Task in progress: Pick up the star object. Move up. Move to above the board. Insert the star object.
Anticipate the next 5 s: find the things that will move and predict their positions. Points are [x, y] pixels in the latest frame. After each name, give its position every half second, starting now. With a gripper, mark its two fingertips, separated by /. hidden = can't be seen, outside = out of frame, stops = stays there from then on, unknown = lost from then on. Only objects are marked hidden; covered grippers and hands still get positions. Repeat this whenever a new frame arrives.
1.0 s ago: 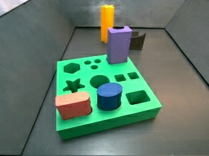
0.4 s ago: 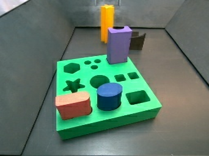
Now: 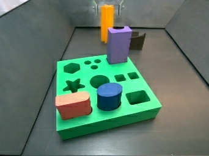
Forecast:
orange star peg: [107, 24] [108, 24] [108, 24] [109, 22] [109, 13] [115, 7] [112, 6] [110, 7] [104, 10] [101, 11] [89, 17]
gripper: [119, 15]/[100, 16] [114, 15]/[105, 16] [113, 15]/[105, 16] [114, 12]/[105, 13] outside outside outside outside outside outside outside

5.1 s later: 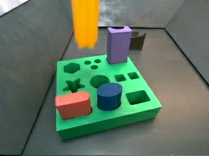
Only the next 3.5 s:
orange star peg: [86, 19] [71, 35] [64, 46] [63, 55] [66, 59] [67, 62] [68, 66] [69, 69]
gripper: outside [74, 25]/[57, 21] [70, 32]/[55, 28] [66, 42]/[53, 37] [71, 48]/[59, 42] [73, 51]/[61, 45] [76, 59]/[65, 53] [72, 64]/[61, 57]

